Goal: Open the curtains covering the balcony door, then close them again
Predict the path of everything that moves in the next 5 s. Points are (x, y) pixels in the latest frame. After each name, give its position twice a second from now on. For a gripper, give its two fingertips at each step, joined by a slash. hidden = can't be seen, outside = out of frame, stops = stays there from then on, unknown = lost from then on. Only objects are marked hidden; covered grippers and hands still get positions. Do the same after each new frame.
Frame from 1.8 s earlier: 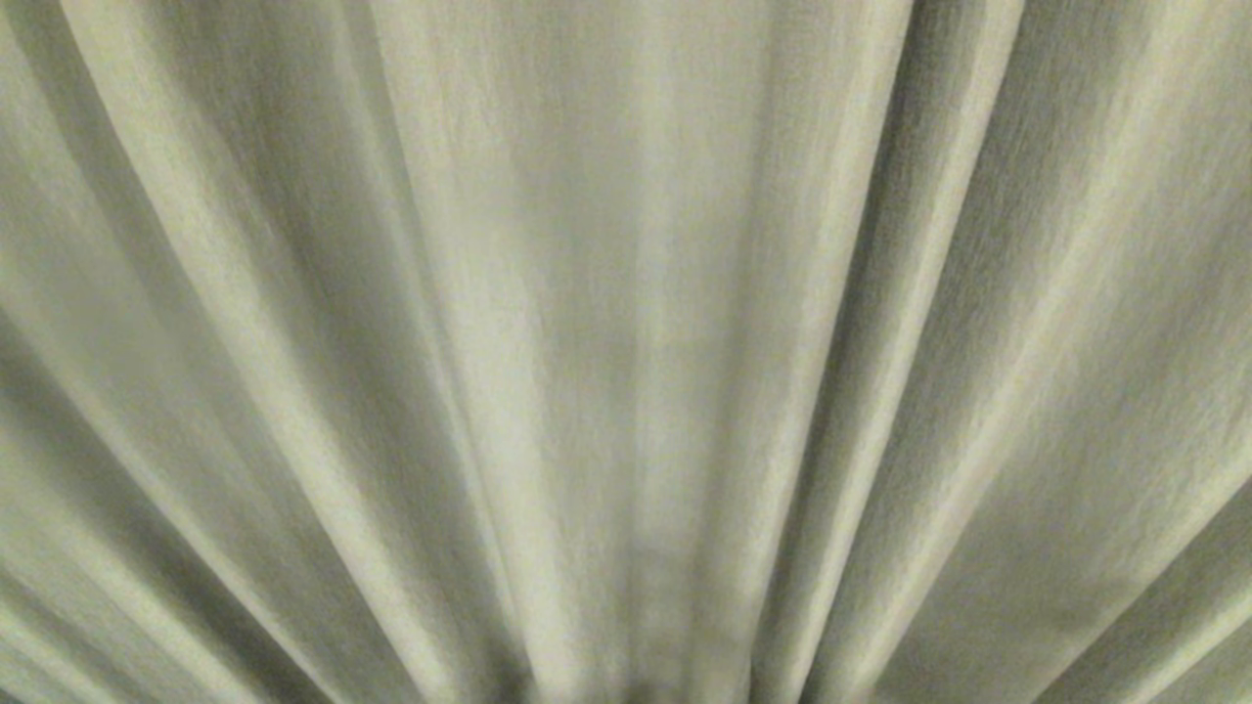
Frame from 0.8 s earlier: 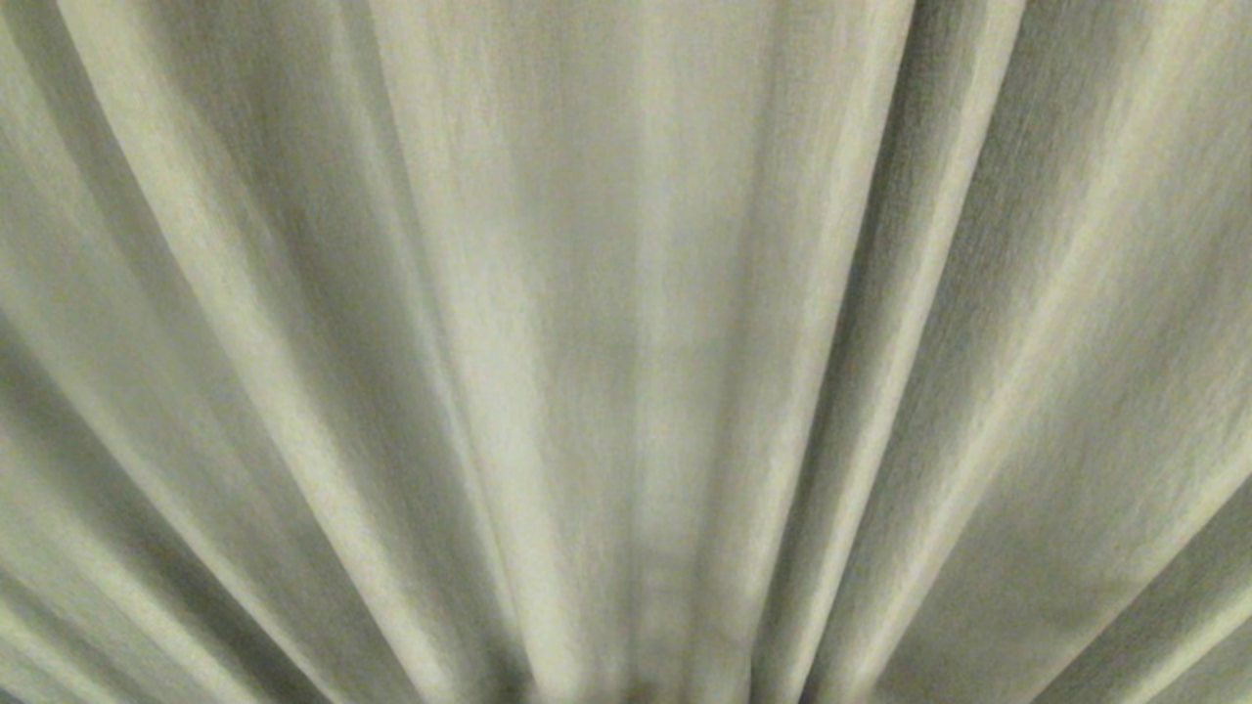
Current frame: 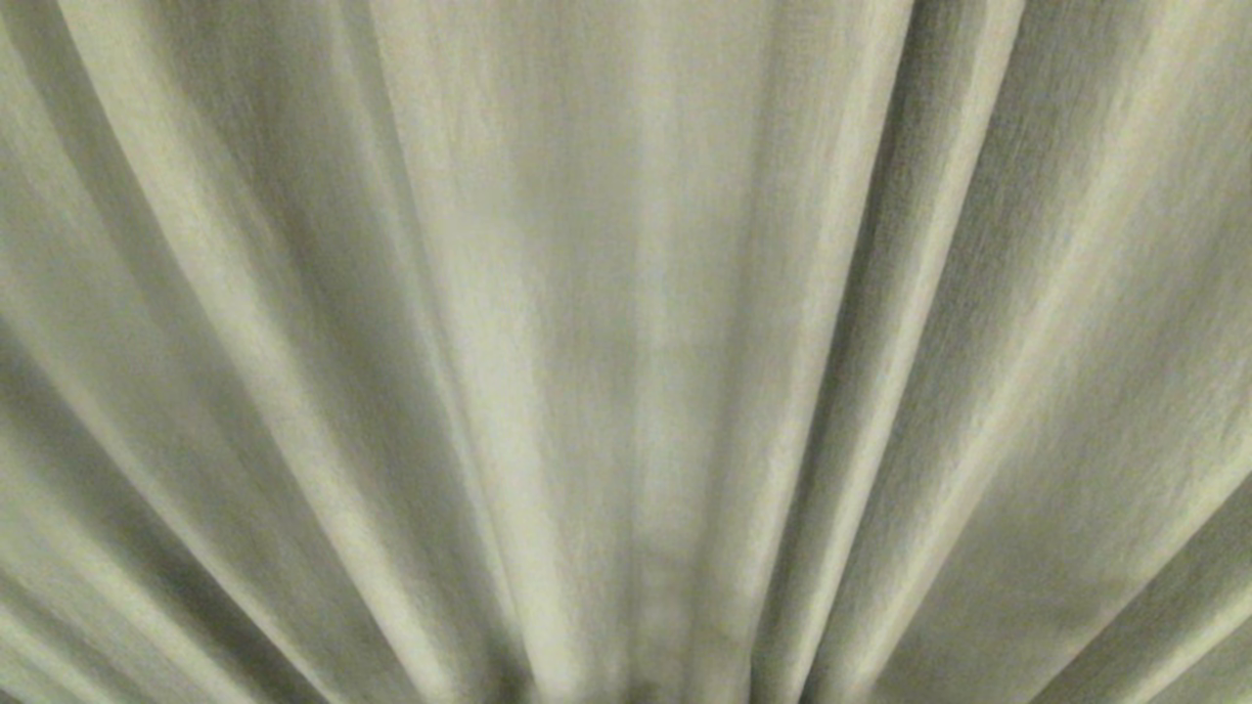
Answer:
beige curtain: (421, 340) (421, 340) (421, 340) (424, 341) (427, 342) (428, 342) (409, 345) (381, 344) (354, 342) (320, 347) (301, 353)
beige curtain: (1039, 372) (1039, 372) (1039, 372) (1041, 373) (1044, 375) (1045, 375) (1034, 371) (1017, 365) (1000, 360) (997, 360) (1029, 381)
white-tipped gripper: outside outside (153, 135)/(43, 123) (212, 85)/(131, 76) (280, 27)/(233, 22) (279, 1)/(259, 0) (197, 2)/(184, 0) outside outside outside outside

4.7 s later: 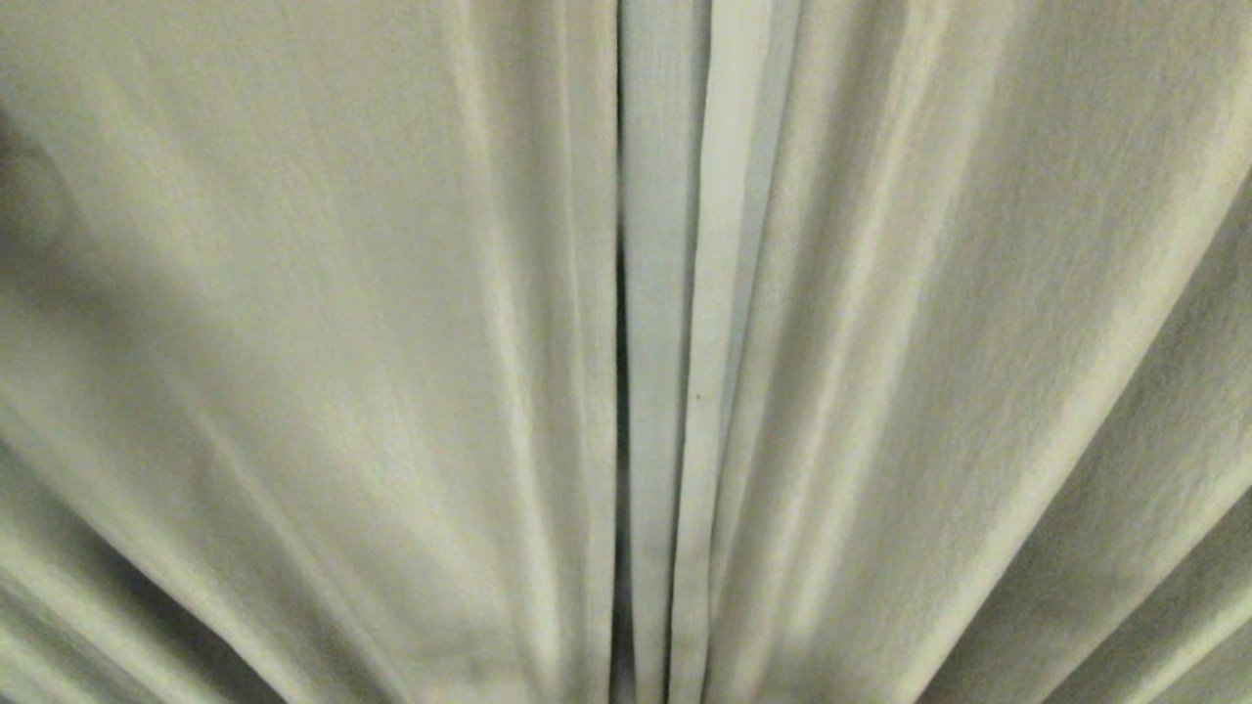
beige curtain: (307, 350) (299, 355) (276, 365) (234, 384) (191, 403) (159, 429) (140, 463) (116, 534) (101, 568) (95, 573) (84, 596)
beige curtain: (1000, 362) (1044, 390) (1081, 428) (1108, 480) (1136, 532) (1152, 571) (1156, 595) (1163, 619) (1173, 634) (1194, 652) (1206, 662)
white-tipped gripper: outside outside outside outside outside outside outside (142, 367)/(129, 363) (232, 512)/(224, 505) (196, 659)/(190, 649) outside

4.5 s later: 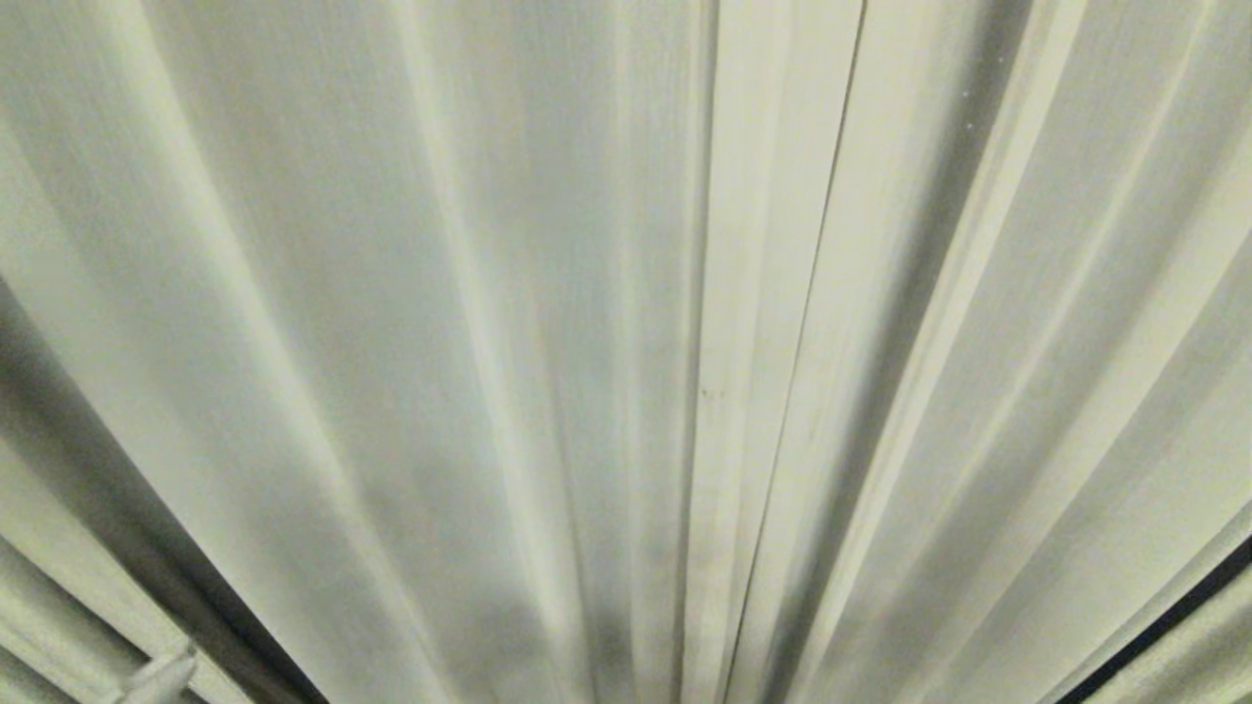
beige curtain: (96, 571) (84, 595) (73, 618) (65, 635) (65, 651) (57, 648) (58, 654) stops
beige curtain: (1193, 651) (1206, 661) (1218, 671) (1230, 683) hidden hidden hidden hidden hidden hidden hidden

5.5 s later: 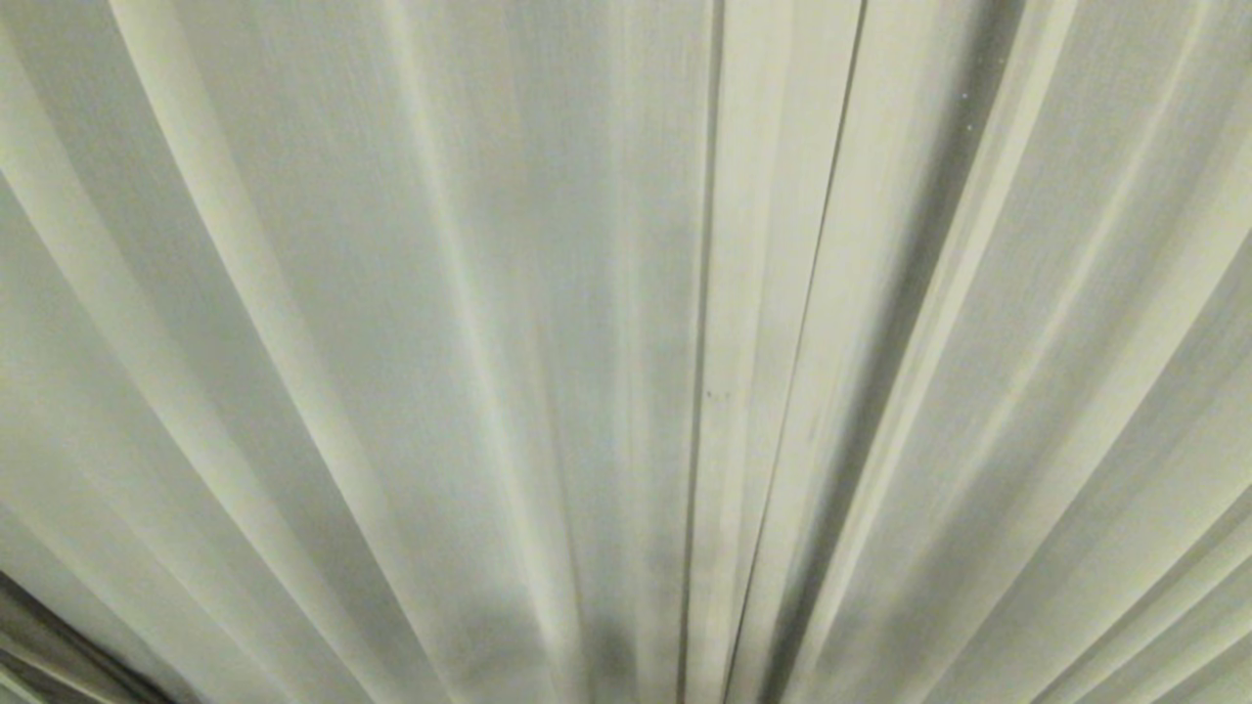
white-tipped gripper: outside outside outside (99, 220)/(30, 187) (497, 97)/(364, 60) (646, 38)/(526, 6) (720, 13)/(625, 0) (766, 5)/(691, 0) (755, 25)/(694, 16) (731, 52)/(682, 37) (688, 62)/(652, 46)

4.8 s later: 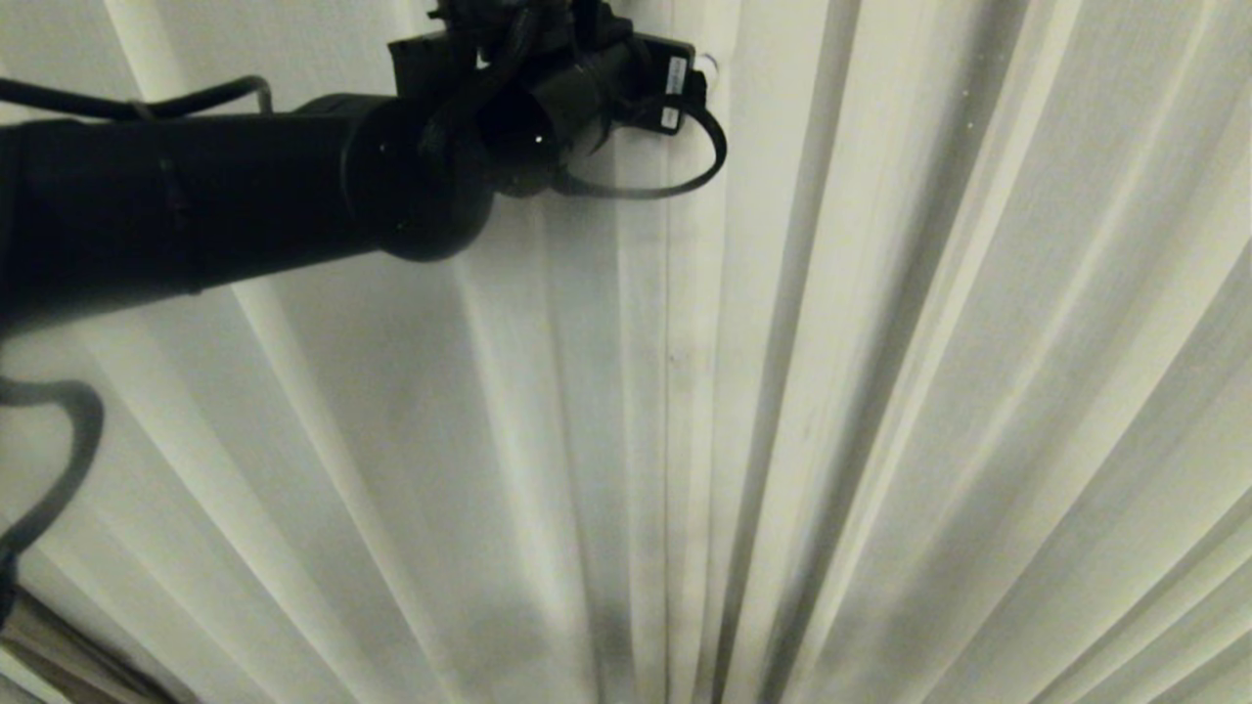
white sheer curtain: (391, 340) (373, 341) (353, 343) (321, 346) (307, 348) (276, 358) (243, 367) (231, 366) (232, 367) (240, 370) (250, 374)
white sheer curtain: (1009, 366) (993, 361) (979, 358) (982, 358) (986, 360) (1002, 365) (1007, 366) (1007, 366) (1006, 366) (1031, 376) (1066, 391)
white-tipped gripper: (716, 68)/(675, 49) (645, 53)/(617, 42) (575, 36)/(560, 32) (517, 13)/(503, 9) (462, 35)/(448, 31) (362, 32)/(349, 28) (269, 41)/(255, 37) (247, 46)/(233, 42) stops

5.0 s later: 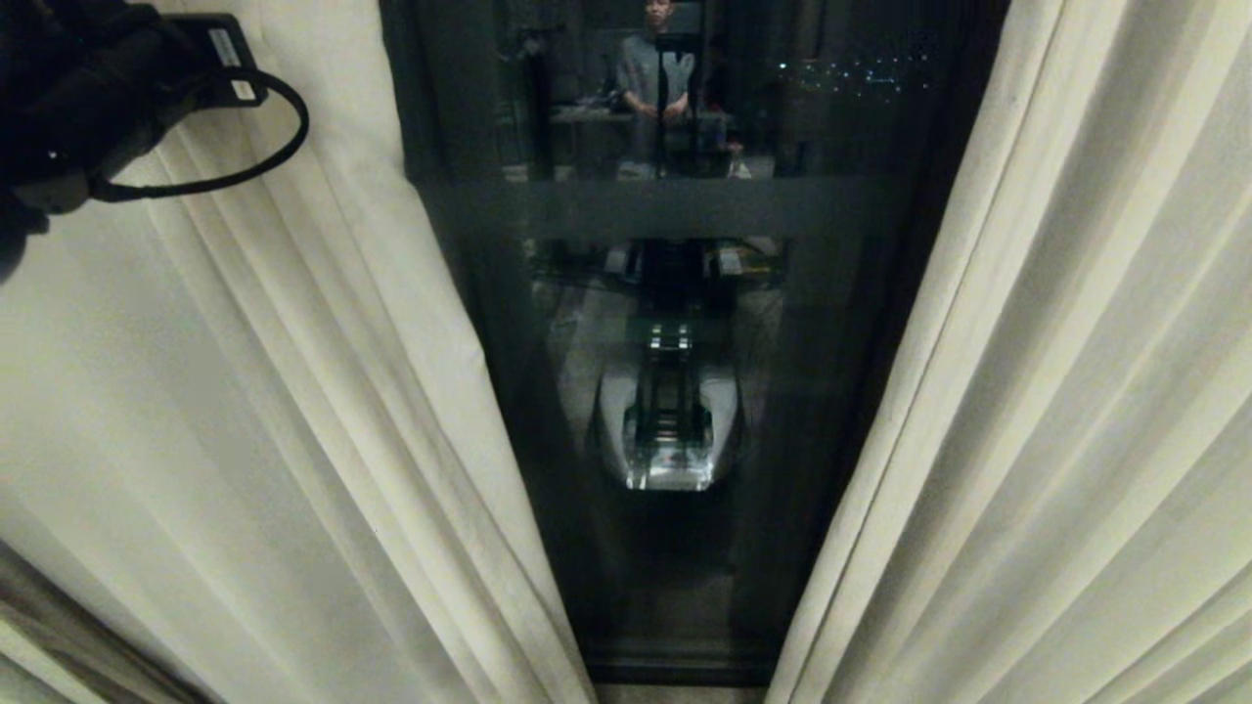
beige curtain: (66, 651) (76, 634) (86, 617) (93, 603) (96, 594) (96, 594) (96, 594) (91, 596) (72, 614) (71, 622) (70, 627)
white sheer curtain: (250, 374) (245, 368) (240, 363) (237, 359) (237, 359) (230, 363) (215, 372) (186, 395) (159, 403) (144, 435) (136, 454)
white sheer curtain: (1066, 391) (1096, 445) (1126, 500) (1148, 539) stops
white-tipped gripper: (241, 49)/(227, 45) (239, 47)/(225, 44) (238, 46)/(224, 42) (237, 47)/(224, 43) (239, 50)/(225, 46) (218, 47)/(205, 43) (117, 39)/(104, 35) (12, 53)/(0, 49) outside outside outside

